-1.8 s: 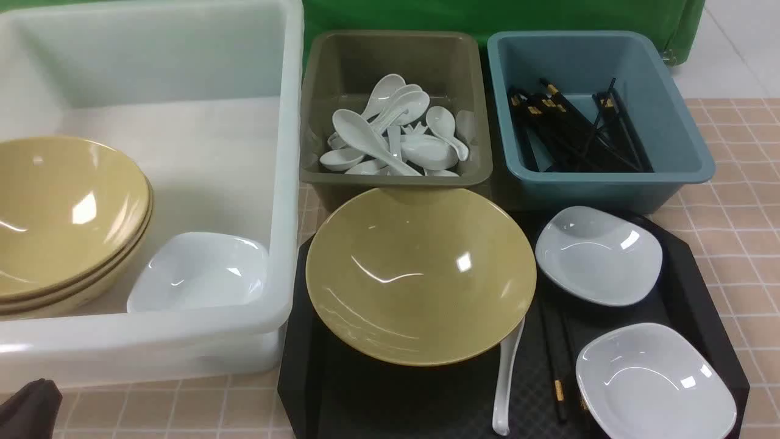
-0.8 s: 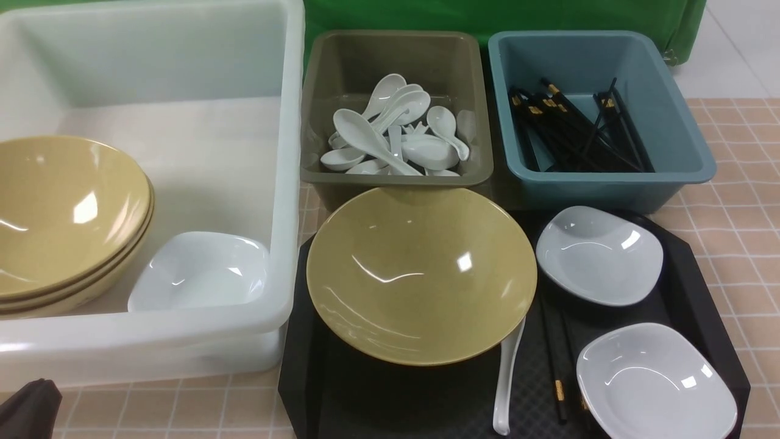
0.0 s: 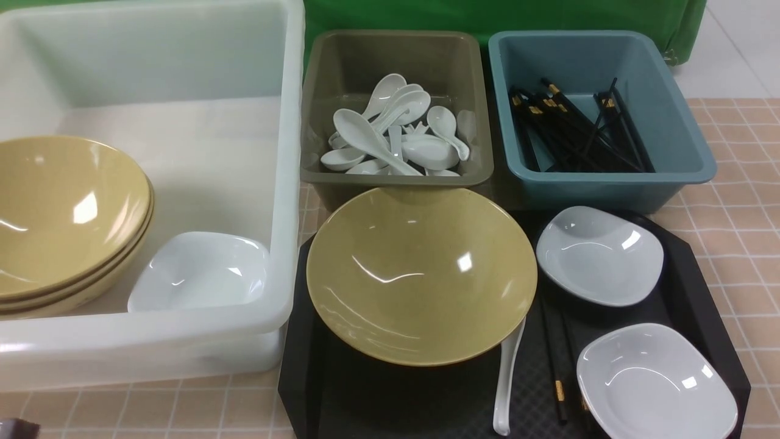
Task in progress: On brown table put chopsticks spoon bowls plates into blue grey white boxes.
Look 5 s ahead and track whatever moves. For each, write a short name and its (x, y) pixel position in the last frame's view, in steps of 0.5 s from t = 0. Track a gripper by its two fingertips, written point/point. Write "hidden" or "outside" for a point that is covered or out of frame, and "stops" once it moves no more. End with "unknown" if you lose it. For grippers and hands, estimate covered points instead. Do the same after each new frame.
large yellow bowl: (422, 276) (422, 276) (422, 276) (422, 276) (422, 276) (425, 281) (431, 290) (437, 299) (474, 301) (440, 155) (129, 131)
white soup spoon: (509, 351) (509, 351) (509, 351) (509, 351) (509, 351) (509, 351) (509, 351) (509, 351) (518, 347) (523, 345) (526, 345)
robot's left gripper: outside outside outside (191, 86)/(191, 86) (446, 267)/(446, 267) (499, 348)/(499, 348) (429, 229)/(453, 248) (364, 225)/(405, 249) (405, 259)/(412, 262) (385, 106)/(386, 106) outside
robot's right gripper: outside outside outside (750, 350)/(754, 348) (707, 335)/(710, 334) (705, 336)/(708, 334) (696, 344)/(700, 342) stops

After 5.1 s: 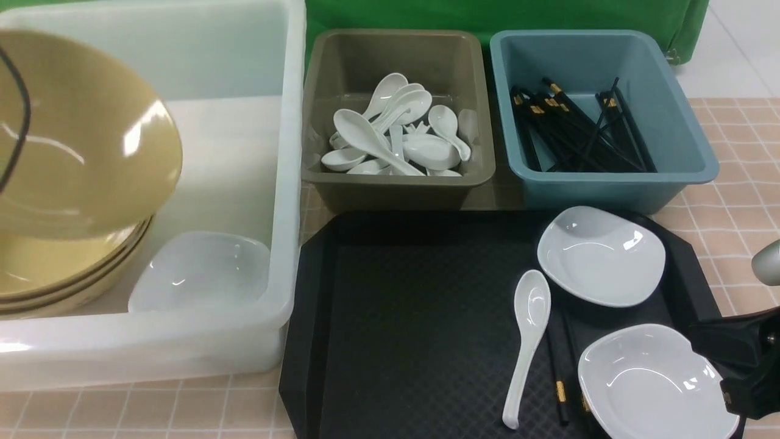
large yellow bowl: (54, 134) (40, 192) (38, 204) stops
small white dish: (656, 384) (656, 384) (656, 384) (656, 384) (656, 384) (655, 386) (615, 303) (292, 181) (214, 226) (211, 264) (205, 268)
robot's left gripper: outside outside outside outside (28, 66)/(33, 66) (51, 282)/(56, 283) outside/(4, 256) outside outside outside outside
robot's right gripper: (695, 340)/(699, 338) (695, 339)/(699, 336) (695, 338)/(699, 336) (695, 337)/(699, 335) (677, 348)/(716, 332) (648, 361)/(688, 346) (658, 304)/(665, 301) (332, 83)/(339, 80) (221, 208)/(229, 198) (242, 104)/(286, 60) (534, 322)/(575, 302)

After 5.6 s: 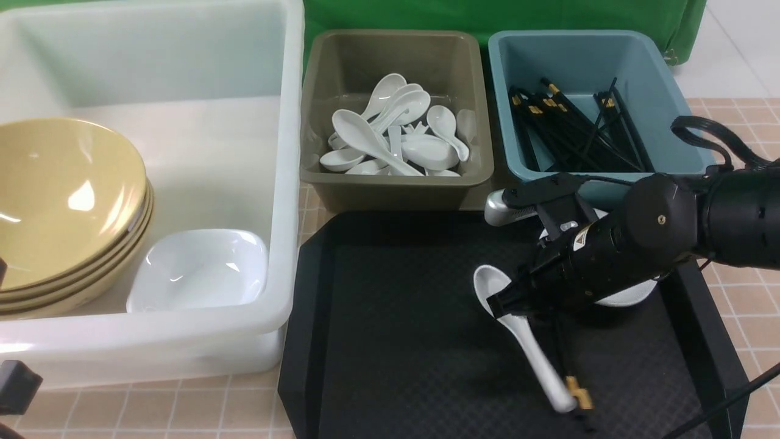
small white dish: (600, 255) (600, 255) (600, 255) (600, 255) (600, 255) (600, 255) (600, 255) (600, 255) (596, 259) (572, 281) (554, 297)
white soup spoon: (522, 334) (465, 240) (407, 146) (346, 72) stops
black chopstick with gold band: (552, 332) (555, 327) (558, 323) (558, 322) (558, 322) (562, 314) (572, 261) (570, 128) stops
black chopstick with gold band: (562, 341) (569, 336) (576, 330) (578, 329) (577, 329) (578, 323) (588, 270) (586, 129) stops
robot's right gripper: (512, 306)/(521, 303) (477, 194)/(482, 192) (412, 41)/(430, 33) (524, 227)/(548, 210) (552, 340)/(580, 317) (566, 343)/(575, 335) (578, 264)/(588, 255) (572, 48)/(586, 44) (565, 197)/(589, 191) (521, 311)/(524, 309) (548, 280)/(570, 261)

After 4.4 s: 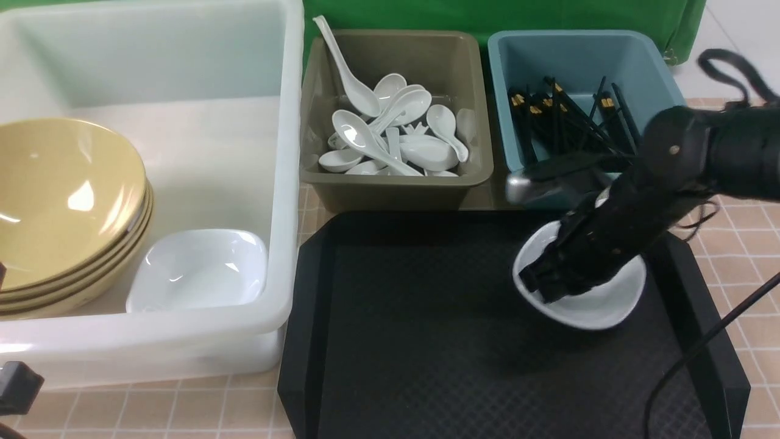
small white dish: (580, 274) (550, 300) (563, 288) (563, 288) (534, 301) (475, 167) (184, 195) (206, 249) (197, 268) stops
robot's left gripper: outside outside outside outside outside outside outside outside outside (44, 339)/(49, 340) (88, 379)/(92, 380)
robot's right gripper: (543, 296)/(547, 294) (541, 274)/(555, 262) (549, 304)/(573, 284) (577, 258)/(606, 236) (563, 301)/(582, 291) (520, 145)/(525, 143) (227, 188)/(231, 182) (270, 178)/(290, 131) outside outside (725, 370)/(729, 367)

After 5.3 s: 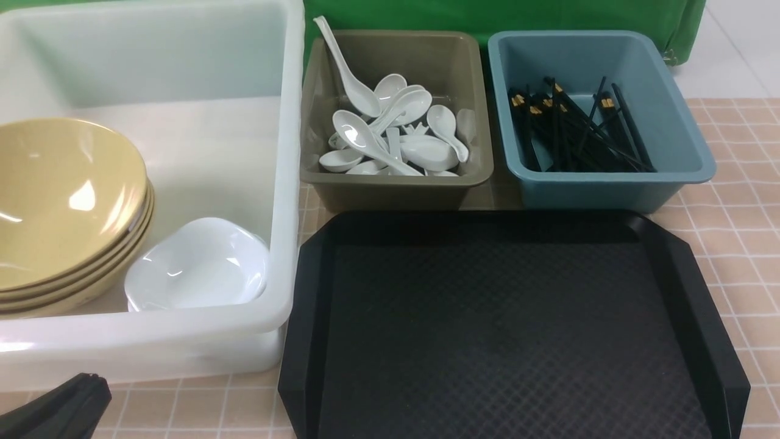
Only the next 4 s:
robot's left gripper: (94, 386)/(98, 387) (95, 386)/(99, 387) (95, 386)/(99, 387) (95, 386)/(99, 387) (64, 374)/(69, 375) (40, 385)/(44, 385) (55, 390)/(59, 390) stops

